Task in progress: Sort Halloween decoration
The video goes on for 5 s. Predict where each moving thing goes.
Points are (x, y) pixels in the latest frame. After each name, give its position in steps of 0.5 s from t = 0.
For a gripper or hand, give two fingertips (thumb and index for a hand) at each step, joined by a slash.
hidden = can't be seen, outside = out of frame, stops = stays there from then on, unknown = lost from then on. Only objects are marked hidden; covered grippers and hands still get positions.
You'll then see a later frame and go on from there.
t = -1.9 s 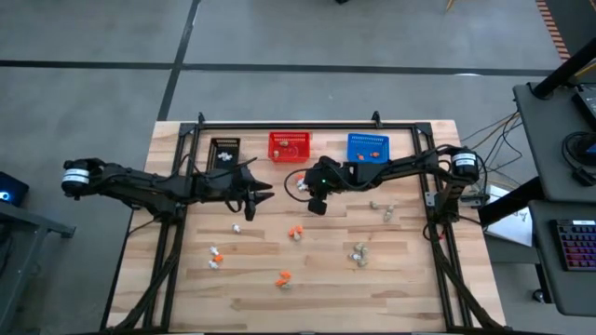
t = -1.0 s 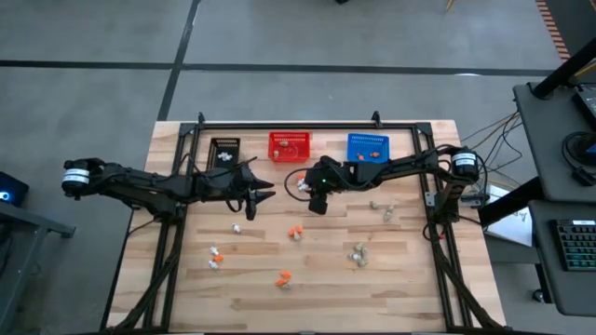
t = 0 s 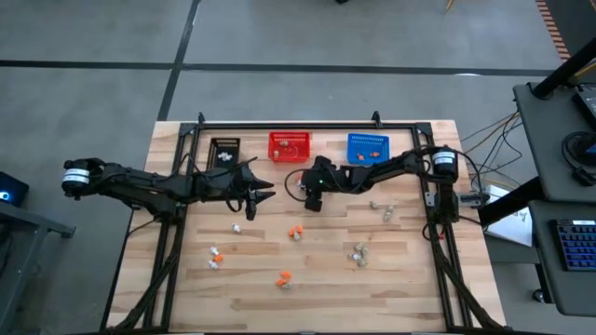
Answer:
white ghost figurine: (303, 187) (302, 188) (302, 189) (297, 192) (286, 197) (281, 199) (281, 198) (281, 198) (282, 197) (260, 177) hidden
robot's left gripper: (274, 186)/(275, 192) (274, 186)/(275, 192) (274, 186)/(275, 192) (274, 186)/(275, 192) (276, 192)/(277, 199) (280, 193)/(280, 204) (280, 195)/(280, 205) (280, 197)/(280, 199) (280, 198)/(280, 198) (264, 185)/(264, 185) (232, 153)/(232, 153)
robot's right gripper: (301, 187)/(303, 180) (301, 193)/(303, 185) (302, 192)/(303, 188) (300, 192)/(300, 192) (287, 195)/(287, 194) (281, 198)/(281, 198) (282, 199)/(282, 198) (282, 199)/(282, 198) (283, 202)/(282, 194) (290, 193)/(291, 185) (294, 193)/(295, 185)

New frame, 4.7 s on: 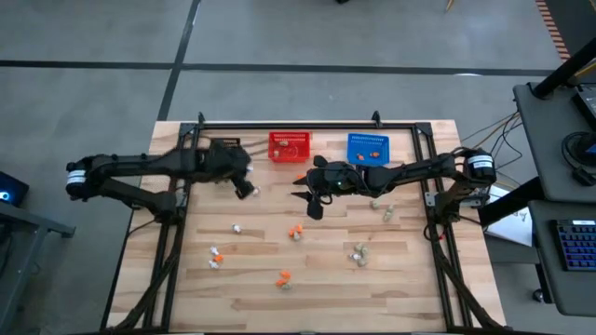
robot's left gripper: (246, 168)/(246, 168) (222, 148)/(222, 148) (225, 149)/(225, 150) (223, 148)/(225, 150) (224, 146)/(228, 150) (243, 146)/(247, 150) (263, 164)/(266, 169) stops
robot's right gripper: (292, 192)/(294, 184) (295, 194)/(296, 186) (295, 194)/(297, 186) (296, 195)/(298, 186) (297, 195)/(298, 187) (298, 197)/(300, 190) (320, 209)/(323, 205) (365, 206)/(368, 203) (369, 205)/(376, 199) (373, 207)/(377, 203) (372, 206)/(373, 204)

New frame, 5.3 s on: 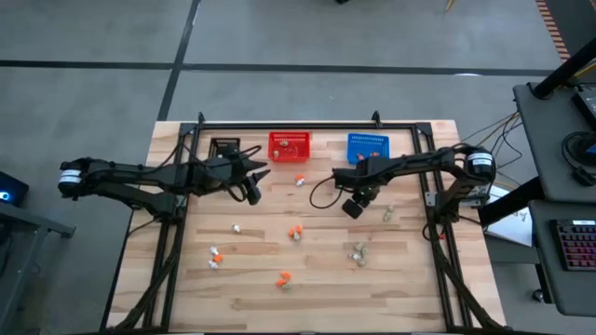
robot's left gripper: (267, 164)/(270, 169) (270, 160)/(273, 165) (271, 158)/(273, 163) (268, 156)/(271, 161) (268, 157)/(271, 162) (268, 157)/(271, 162) (268, 158)/(270, 163) (262, 167)/(265, 171) (261, 181)/(264, 185) (259, 205)/(262, 209) (239, 220)/(241, 225)
robot's right gripper: (362, 202)/(364, 200) (312, 179)/(313, 176) (292, 142)/(293, 140) (284, 135)/(285, 133) (291, 149)/(293, 147) (292, 149)/(293, 147) (291, 150)/(294, 146) (295, 151)/(297, 147) (315, 178)/(316, 174) (326, 196)/(327, 193) (323, 197)/(324, 194)

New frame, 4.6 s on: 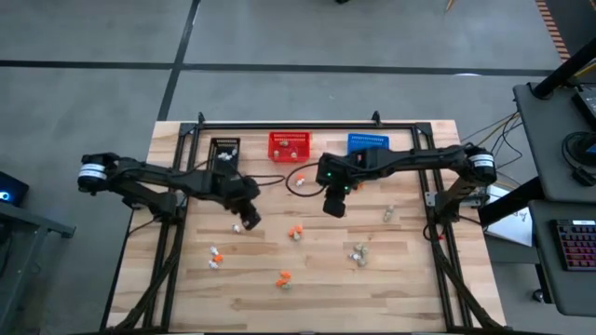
white ghost figurine: (237, 228) hidden hidden hidden hidden hidden hidden hidden (221, 229) hidden hidden
robot's left gripper: (253, 212)/(256, 216) (237, 221)/(239, 226) (231, 222)/(238, 232) (234, 221)/(242, 232) (231, 221)/(239, 231) (231, 222)/(239, 232) (231, 222)/(239, 232) (235, 226)/(237, 230) (238, 226)/(240, 229) (216, 228)/(220, 232) (214, 225)/(224, 232)

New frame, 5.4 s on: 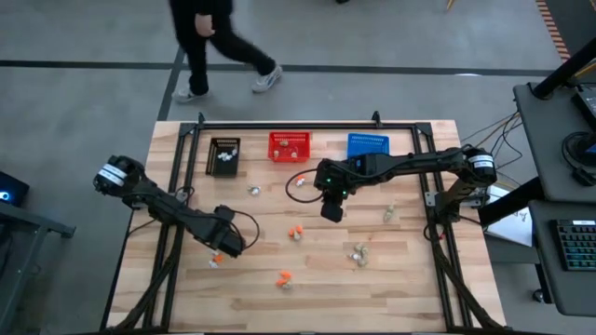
passerby's hand: (197, 31)/(203, 35) (113, 48)/(120, 53) outside outside outside outside outside outside outside outside outside
robot's left gripper: (216, 228)/(226, 234) (218, 229)/(225, 233) (222, 230)/(223, 231) (228, 228)/(229, 229) (244, 202)/(245, 204) (233, 157)/(234, 159) (224, 152)/(225, 154) (223, 151)/(226, 155) (224, 151)/(230, 156) (246, 164)/(250, 171) (274, 202)/(273, 211)
robot's right gripper: (323, 202)/(324, 198) (323, 201)/(323, 198) (322, 201)/(323, 198) (323, 201)/(324, 198) (333, 208)/(334, 205) (338, 210)/(338, 207) (335, 210)/(336, 207) (335, 210)/(335, 206) (335, 216)/(336, 212) (338, 229)/(338, 226) (341, 237)/(341, 234)

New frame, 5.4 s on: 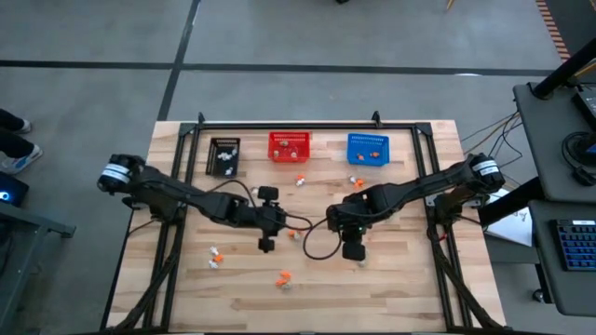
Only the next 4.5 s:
orange pumpkin figurine: (292, 232) (292, 232) hidden hidden (292, 232) (289, 223) (286, 215) (283, 207) (286, 203) (288, 200)
robot's left gripper: (287, 215)/(287, 224) (289, 219)/(291, 231) (292, 227)/(291, 240) (292, 229)/(291, 242) (290, 230)/(290, 240) (290, 234)/(290, 237) (289, 230)/(289, 230) (285, 205)/(285, 206) (288, 199)/(288, 199) (291, 200)/(291, 201)
robot's right gripper: (344, 240)/(344, 237) (351, 241)/(351, 238) (353, 241)/(353, 238) (349, 241)/(349, 238) (348, 241)/(348, 238) (346, 240)/(347, 237) (333, 237)/(333, 234) (308, 224)/(308, 220) (290, 214)/(290, 210) (287, 205)/(287, 197)

